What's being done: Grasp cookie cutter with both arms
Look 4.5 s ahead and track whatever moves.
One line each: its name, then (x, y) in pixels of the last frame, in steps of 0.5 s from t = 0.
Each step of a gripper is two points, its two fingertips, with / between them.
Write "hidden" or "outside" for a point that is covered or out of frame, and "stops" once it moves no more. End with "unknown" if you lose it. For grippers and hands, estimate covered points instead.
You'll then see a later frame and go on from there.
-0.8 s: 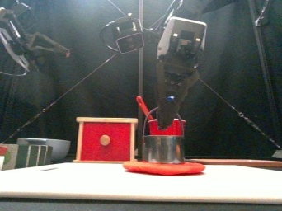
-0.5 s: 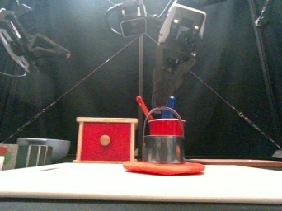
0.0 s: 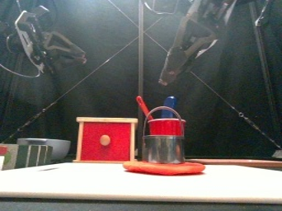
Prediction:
left gripper: (85, 55)/(84, 62) (98, 64)/(97, 72) (110, 72)/(109, 83) (122, 86)/(120, 98) (133, 101)/(131, 115) (153, 98)/(147, 114) (158, 114)/(151, 123) (161, 131)/(154, 134) (158, 127)/(152, 133) (153, 131)/(150, 134)
right gripper: (160, 81)/(165, 84) (169, 90)/(173, 93) (178, 99)/(181, 102) (182, 97)/(180, 104) (184, 92)/(176, 104) (172, 116)/(170, 119) (168, 127)/(169, 127) (168, 129)/(170, 128) (170, 131)/(171, 130) (169, 131)/(171, 131)

